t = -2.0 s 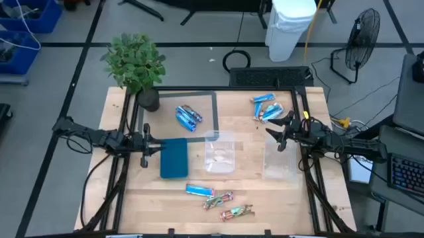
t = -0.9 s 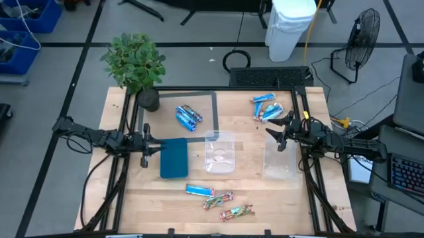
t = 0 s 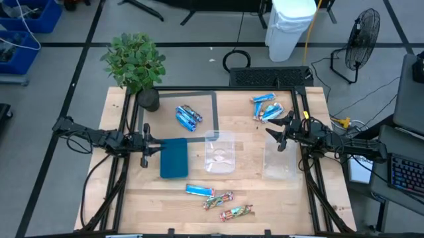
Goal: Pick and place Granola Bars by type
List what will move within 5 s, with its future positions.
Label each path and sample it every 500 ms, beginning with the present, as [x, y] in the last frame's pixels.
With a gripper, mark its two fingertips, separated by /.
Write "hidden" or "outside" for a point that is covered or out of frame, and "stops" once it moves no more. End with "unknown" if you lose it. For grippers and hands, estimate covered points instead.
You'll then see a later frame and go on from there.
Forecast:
robot's left gripper: [166, 143]/[166, 148] [166, 143]/[166, 148] [166, 143]/[166, 148] [166, 143]/[166, 148] [166, 143]/[166, 148] [166, 143]/[166, 148] [166, 143]/[166, 148] [166, 137]/[166, 141] [165, 135]/[166, 140] [165, 128]/[166, 132] [165, 124]/[167, 128]

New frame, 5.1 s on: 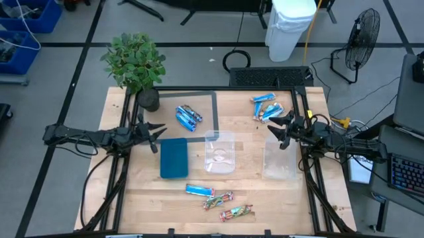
blue granola bar: [263, 98] [263, 98] [263, 98] [263, 98] [263, 98] [263, 97] [264, 97] [259, 96] [261, 108] [270, 128] [279, 144]
robot's right gripper: [267, 126]/[269, 119] [269, 123]/[271, 116] [270, 107]/[276, 101] [263, 100]/[267, 93] [259, 103]/[262, 97] [258, 103]/[261, 97] [260, 100]/[261, 99] [255, 95]/[255, 95] [251, 109]/[251, 109] [265, 135]/[265, 135] [276, 148]/[276, 148]

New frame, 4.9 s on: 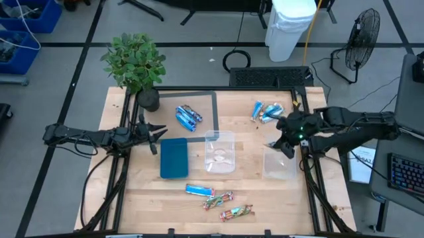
blue granola bar: [278, 143] [280, 149] stops
robot's right gripper: [274, 147]/[274, 147] [276, 153]/[276, 153] [278, 152]/[278, 152] [276, 151]/[278, 148] [271, 153]/[274, 149] [262, 153]/[264, 149] [243, 137]/[242, 131] [253, 107]/[254, 101] [270, 100]/[274, 94] [261, 111]/[262, 106] [253, 115]/[254, 110]

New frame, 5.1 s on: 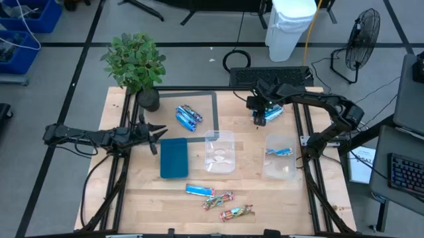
blue granola bar: [256, 111] [256, 111] [256, 111] [256, 112] [255, 111] [252, 112] [248, 118] [247, 118] [246, 117] [246, 116] [247, 113]
robot's right gripper: [253, 116]/[253, 111] [253, 118]/[254, 113] [254, 118]/[255, 112] [255, 115]/[255, 115] [254, 115]/[254, 115] [251, 116]/[251, 116] [249, 113]/[249, 113] [247, 122]/[248, 116] [244, 123]/[244, 116] [244, 119]/[244, 118] [245, 116]/[245, 116]

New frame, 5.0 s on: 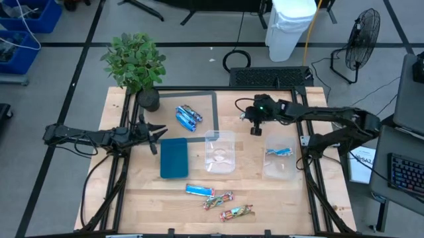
blue granola bar: [247, 113] [261, 120] [272, 142] [278, 151] [278, 153] [278, 157] [278, 159] stops
robot's right gripper: [245, 116]/[245, 116] [259, 124]/[259, 124] [271, 144]/[271, 144] [277, 150]/[277, 150] [277, 152]/[277, 152] [274, 154]/[276, 149] [264, 131]/[267, 125] [273, 112]/[275, 107] [262, 115]/[265, 108] stops

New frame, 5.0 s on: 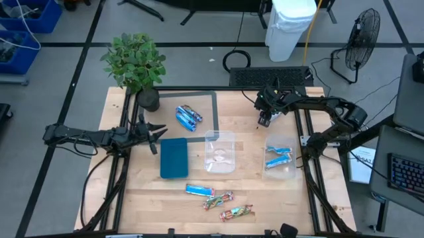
blue granola bar: hidden hidden hidden [251, 99] [245, 101] [240, 115] [235, 124] [227, 127] [220, 129] [249, 110] [264, 112]
robot's right gripper: [262, 113]/[264, 108] [262, 111]/[262, 110] [261, 106]/[261, 106] [251, 97]/[251, 97] [241, 100]/[241, 100] [240, 112]/[240, 112] [243, 130]/[243, 130] [228, 147]/[228, 147] [227, 125]/[227, 125] [251, 110]/[251, 110] [267, 113]/[267, 113]

